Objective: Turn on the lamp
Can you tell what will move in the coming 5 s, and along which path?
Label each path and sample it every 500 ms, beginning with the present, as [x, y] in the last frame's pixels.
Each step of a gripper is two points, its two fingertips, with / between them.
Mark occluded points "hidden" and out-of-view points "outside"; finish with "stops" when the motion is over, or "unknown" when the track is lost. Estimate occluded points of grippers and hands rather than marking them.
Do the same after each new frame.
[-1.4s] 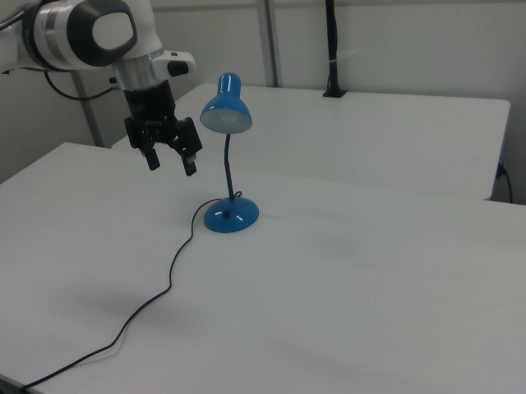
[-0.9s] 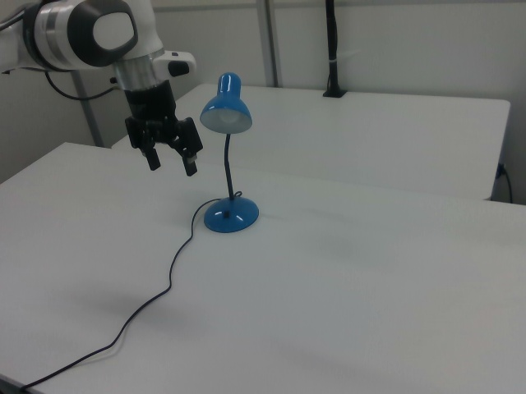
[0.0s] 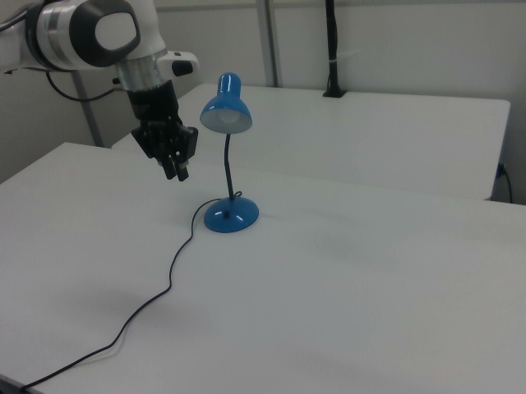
gripper: [186, 178]/[173, 177] [180, 178]/[179, 178] [179, 178]/[179, 178] [186, 184]/[185, 184] [212, 198]/[211, 198] [224, 205]/[224, 205] [229, 207]/[229, 207] stops

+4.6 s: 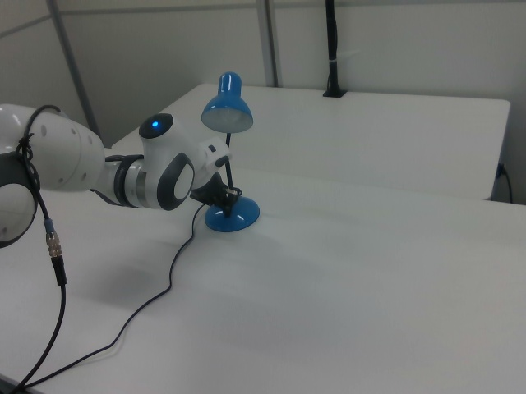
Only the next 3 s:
gripper: [230, 211]/[230, 211] [230, 210]/[230, 210] [231, 204]/[230, 204] [217, 215]/[217, 215] [188, 203]/[186, 203] [173, 187]/[156, 185] [183, 171]/[150, 167]

